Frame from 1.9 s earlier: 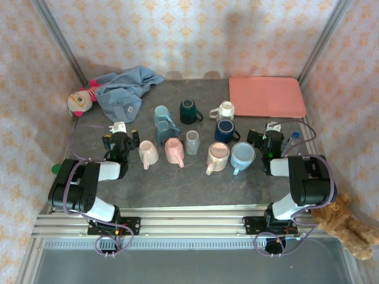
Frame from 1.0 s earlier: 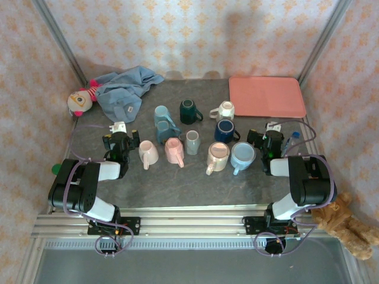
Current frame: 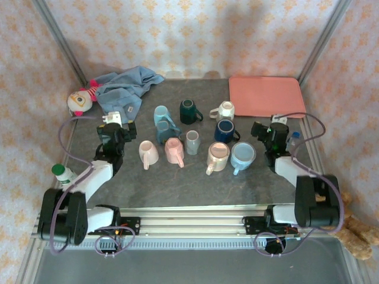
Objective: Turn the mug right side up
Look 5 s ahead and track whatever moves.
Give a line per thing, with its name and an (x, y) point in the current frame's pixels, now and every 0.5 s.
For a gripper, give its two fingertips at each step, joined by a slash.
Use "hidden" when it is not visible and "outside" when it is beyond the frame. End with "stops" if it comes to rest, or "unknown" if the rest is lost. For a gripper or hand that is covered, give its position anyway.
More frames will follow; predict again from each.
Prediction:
large light blue mug: (243, 157) (243, 157) (243, 157) (243, 157) (243, 157) (244, 156) (245, 155) (246, 151) (246, 140) (247, 129) (237, 113)
robot's left gripper: (107, 125)/(128, 122) (111, 116)/(133, 114) (142, 132)/(160, 134) (153, 135)/(169, 137) (155, 134)/(171, 136) (156, 132)/(171, 135) (156, 133)/(171, 135) (156, 134)/(171, 136) (157, 132)/(172, 132) (161, 128)/(172, 123) (165, 117)/(171, 107)
robot's right gripper: (259, 124)/(278, 129) (250, 116)/(266, 119) (250, 140)/(265, 145) (245, 156)/(255, 161) (239, 165)/(247, 169) (236, 163)/(242, 167) (240, 165)/(246, 168) (244, 166)/(246, 166) (245, 164)/(248, 165) (246, 148)/(249, 148) (235, 120)/(237, 121)

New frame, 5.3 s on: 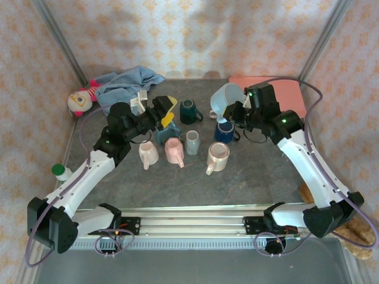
large light blue mug: (227, 101) (218, 89) (211, 80) (209, 83) (207, 86) (205, 86) (202, 87) (203, 87) (203, 84) (201, 77) (204, 73)
robot's left gripper: (172, 113)/(176, 101) (188, 114)/(190, 101) (190, 112)/(188, 98) (197, 108)/(193, 96) (196, 107)/(192, 96) (197, 111)/(193, 100) (196, 102)/(193, 96) (195, 100)/(195, 99) (199, 95)/(198, 93) (188, 86)/(189, 84) (191, 78)/(192, 77)
robot's right gripper: (226, 114)/(227, 115) (217, 101)/(219, 102) (210, 93)/(211, 94) (205, 93)/(206, 95) (205, 98)/(206, 100) (203, 97)/(204, 99) (200, 100)/(201, 102) (200, 99)/(201, 100) (204, 95)/(206, 98) (213, 91)/(220, 99) (235, 93)/(244, 98)

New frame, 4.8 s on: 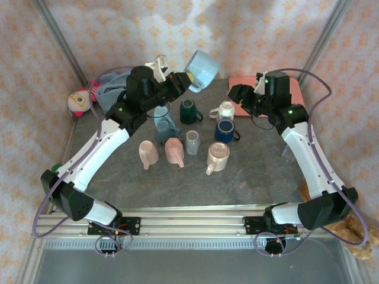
large light blue mug: (202, 70) (209, 76) (218, 74) (215, 73) (208, 69) (206, 70) (209, 74) (221, 82) (227, 83) (232, 86) (233, 88)
robot's left gripper: (190, 78)/(191, 77) (197, 82)/(199, 82) (212, 75)/(214, 76) (208, 75)/(210, 76) (199, 71)/(201, 71) (198, 72)/(200, 72) (197, 74)/(199, 74) (215, 82)/(217, 83) (220, 86)/(222, 86) (224, 89)/(225, 90) (225, 90)/(226, 91)
robot's right gripper: (229, 93)/(238, 100) (241, 97)/(249, 101) (245, 93)/(253, 97) (236, 97)/(242, 99) (229, 103)/(233, 104) (223, 103)/(226, 104) (224, 95)/(229, 97) (252, 84)/(258, 89) (256, 97)/(262, 102) (257, 102)/(263, 106) (260, 103)/(266, 108)

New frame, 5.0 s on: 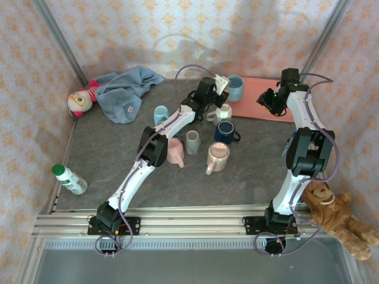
large light blue mug: (233, 88) (235, 94) (233, 93) (233, 88) (233, 94) (235, 98) stops
robot's left gripper: (225, 90)/(226, 91) (227, 95)/(229, 96) (224, 93)/(226, 94) (224, 89)/(226, 90) (225, 95)/(226, 96) (226, 99)/(227, 100) (223, 88)/(231, 97) (204, 63)/(216, 69) (192, 79)/(206, 84) (182, 90)/(196, 94) (173, 96)/(188, 100)
robot's right gripper: (260, 103)/(265, 108) (259, 105)/(265, 110) (261, 106)/(266, 111) (261, 106)/(266, 110) (263, 106)/(268, 111) (263, 106)/(268, 111) (264, 106)/(270, 112) (266, 113)/(268, 120) (264, 115)/(265, 123) (265, 118)/(265, 122) (264, 120)/(264, 120)

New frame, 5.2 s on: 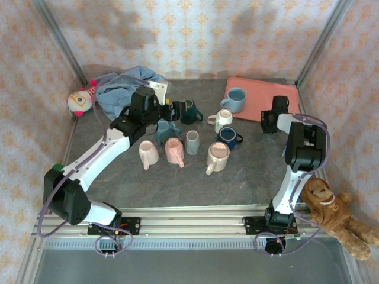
large light blue mug: (235, 100) (236, 105) (237, 109) stops
pink tray: (261, 102) (264, 110) (266, 119) stops
clear bottle with blue cap: (291, 147) hidden hidden (293, 160) stops
robot's left gripper: (169, 100)/(184, 103) (166, 108)/(181, 110) (164, 112)/(179, 115) (157, 111)/(173, 113) (154, 122)/(169, 125) (184, 152)/(197, 162) (203, 161)/(217, 170) (207, 161)/(219, 169) (206, 160)/(216, 166) (207, 162)/(215, 167) (209, 163)/(212, 165)
robot's right gripper: (263, 122)/(263, 123) (261, 132)/(261, 132) (259, 138)/(259, 139) (263, 122)/(268, 130) (259, 120)/(268, 127) (245, 136)/(256, 141) (248, 141)/(258, 147) stops

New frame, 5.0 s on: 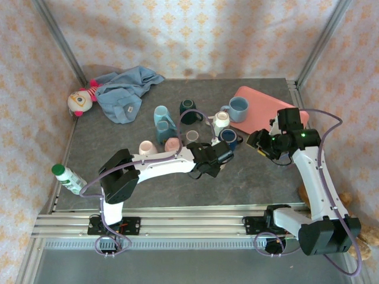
pearly cream mug: (217, 157) (217, 157) (213, 150) (209, 143) (205, 133) (203, 111) (203, 89) (202, 77) (204, 75) (206, 70) (214, 60)
robot's left gripper: (209, 163)/(212, 165) (209, 164)/(211, 165) (201, 162)/(204, 163) (199, 152)/(201, 153) (194, 144)/(197, 146) (194, 123)/(198, 125) (191, 100)/(194, 102) (189, 88)/(193, 89) (192, 87)/(195, 88) (194, 81)/(197, 82) (202, 72)/(205, 73)
robot's right gripper: (249, 143)/(258, 150) (249, 142)/(258, 148) (249, 138)/(257, 144) (247, 133)/(256, 139) (241, 132)/(248, 136) (233, 133)/(237, 134) (229, 120)/(233, 121) (224, 108)/(226, 109) (216, 99)/(217, 101) (215, 91)/(214, 93) (214, 93)/(212, 95)

